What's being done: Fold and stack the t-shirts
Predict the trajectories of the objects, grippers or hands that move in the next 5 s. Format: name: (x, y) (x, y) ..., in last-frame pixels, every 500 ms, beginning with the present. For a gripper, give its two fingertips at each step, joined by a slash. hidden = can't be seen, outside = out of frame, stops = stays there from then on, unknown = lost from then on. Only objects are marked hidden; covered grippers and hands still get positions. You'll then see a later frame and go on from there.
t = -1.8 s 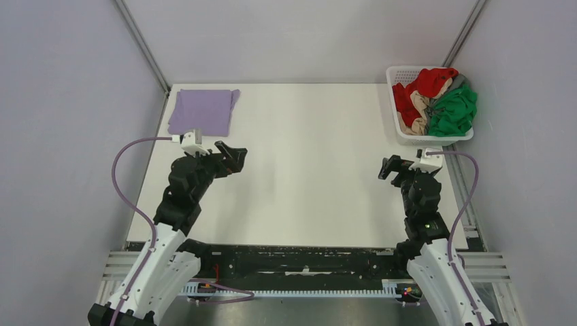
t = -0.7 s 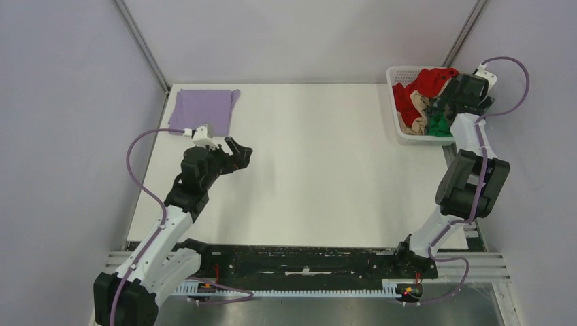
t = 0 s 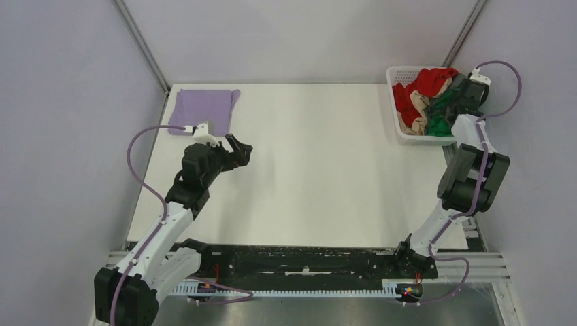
green t-shirt: (450, 110) (445, 104) (440, 98) (321, 114) (307, 141) (312, 144) (311, 140) (311, 141) (322, 152) (325, 153) (322, 147)
robot's left gripper: (229, 151)/(250, 146) (221, 146)/(243, 142) (222, 147)/(243, 142) (219, 161)/(239, 150) (215, 171)/(234, 157) (247, 181)/(266, 170) (247, 179)/(267, 170) (249, 167)/(269, 158) (265, 148)/(285, 141) (274, 132)/(289, 126) (282, 125)/(282, 125)
robot's right gripper: (452, 113)/(452, 113) (507, 45)/(507, 45) (487, 13)/(487, 13) (328, 75)/(329, 75) (316, 94)/(316, 94) (324, 126)/(348, 125) (296, 190)/(317, 177) (313, 184)/(314, 184) (349, 189)/(349, 189) (355, 190)/(355, 190) (366, 180)/(367, 180)

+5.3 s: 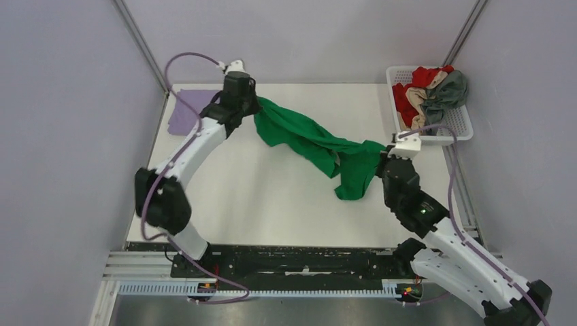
green t-shirt: (320, 144) (298, 132) (299, 171) (312, 184) (311, 172) (311, 161) stops
robot's left gripper: (257, 103)/(257, 103) (181, 91)/(181, 91) (171, 117)/(171, 117) (232, 144)/(232, 144) (249, 121)/(249, 121) (247, 114)/(267, 106) (225, 168)/(247, 156) (225, 206)/(241, 195) (235, 196)/(243, 191) (242, 193)/(242, 193) (241, 202)/(241, 202)
robot's right gripper: (386, 151)/(386, 151) (438, 119)/(439, 119) (448, 125)/(448, 125) (412, 140)/(412, 140) (402, 129)/(403, 129) (376, 109)/(402, 112) (377, 146)/(404, 153) (371, 175)/(398, 180) (373, 183)/(400, 189) (366, 202)/(385, 206) (365, 212)/(380, 214)

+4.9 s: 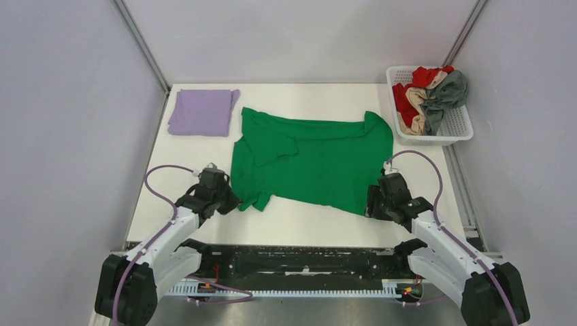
green t-shirt: (312, 160) (312, 160) (310, 153) (308, 145) (307, 136) (298, 134) (273, 161) (278, 182) (299, 196) (305, 200) (305, 200)
robot's left gripper: (241, 202)/(241, 202) (242, 203)/(242, 203) (242, 203)/(242, 203) (244, 192)/(244, 192) (231, 119)/(231, 119) (173, 64)/(173, 64) (73, 90)/(73, 90) (149, 70)/(149, 70) (235, 120)/(235, 120) (247, 115)/(247, 115) (248, 102)/(269, 97)
robot's right gripper: (365, 212)/(381, 214) (367, 211)/(382, 213) (369, 211)/(376, 212) (371, 202)/(371, 202) (390, 133)/(390, 134) (438, 97)/(438, 97) (476, 103)/(476, 103) (430, 104)/(430, 104) (390, 147)/(390, 147) (383, 139)/(384, 139) (375, 124)/(385, 126)

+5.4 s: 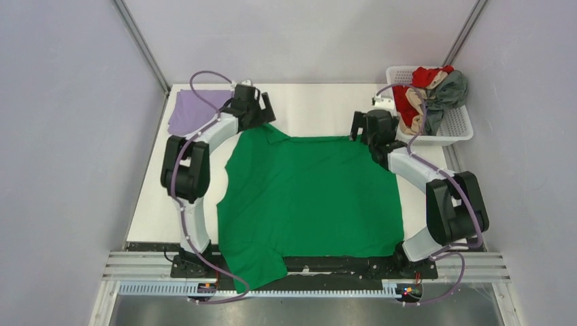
green t-shirt: (305, 200) (305, 199) (305, 198) (305, 196) (305, 196) (305, 196) (304, 195) (304, 195) (303, 187) (302, 170) (302, 160)
robot's left gripper: (254, 125)/(275, 118) (270, 138)/(288, 129) (279, 129)/(297, 120) (290, 100)/(307, 92) (274, 118)/(293, 111) (285, 115)/(303, 108) (278, 113)/(298, 106) (254, 157)/(277, 152) (253, 149)/(275, 144) (253, 124)/(273, 118) (252, 131)/(273, 124)
robot's right gripper: (357, 130)/(382, 133) (350, 151)/(374, 154) (351, 152)/(376, 154) (354, 151)/(378, 153) (354, 153)/(378, 155) (356, 154)/(380, 156) (357, 156)/(382, 158) (358, 169)/(383, 172) (356, 165)/(380, 167) (353, 142)/(377, 145) (356, 141)/(381, 144)

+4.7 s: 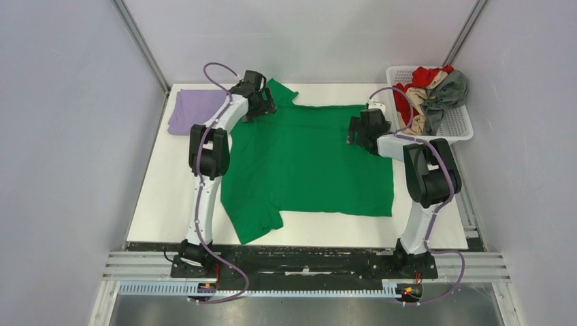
robot's left gripper: (254, 121)/(273, 114) (251, 147)/(275, 141) (228, 232)/(253, 225) (234, 239)/(249, 234) (240, 239)/(250, 236) (249, 236)/(249, 236) (249, 236)/(249, 236) (247, 236)/(247, 236) (248, 236)/(248, 236) (247, 238)/(247, 238) (243, 248)/(243, 248)
robot's right gripper: (354, 138)/(377, 141) (363, 149)/(388, 153) (373, 170)/(399, 177) (378, 174)/(404, 182) (380, 177)/(406, 185) (385, 185)/(411, 196) (381, 203)/(399, 212) (381, 205)/(394, 211) (380, 209)/(391, 215) (384, 213)/(387, 215) (384, 218)/(384, 218)

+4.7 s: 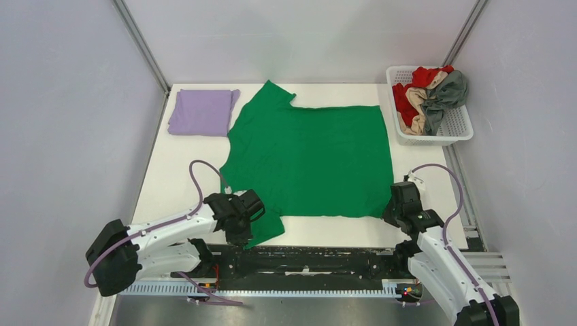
green t-shirt: (302, 163) (304, 162) (305, 159) (305, 150) (304, 146) (304, 144) (304, 144) (304, 145) (302, 158) (300, 176) (298, 193)
robot's left gripper: (245, 244)/(245, 244) (255, 238)/(255, 238) (266, 189)/(266, 189) (249, 160)/(249, 160) (252, 143)/(252, 143) (240, 136)/(261, 126) (247, 144)/(268, 134) (256, 157)/(275, 147) (252, 182)/(272, 174) (246, 201)/(267, 191) (238, 209)/(260, 198)
robot's right gripper: (384, 216)/(385, 216) (383, 217)/(383, 217) (378, 192)/(378, 192) (383, 168)/(383, 169) (384, 158)/(384, 158) (376, 148)/(398, 157) (352, 153)/(376, 157) (345, 166)/(368, 168) (346, 192)/(370, 192) (347, 212)/(370, 212) (343, 222)/(366, 223)

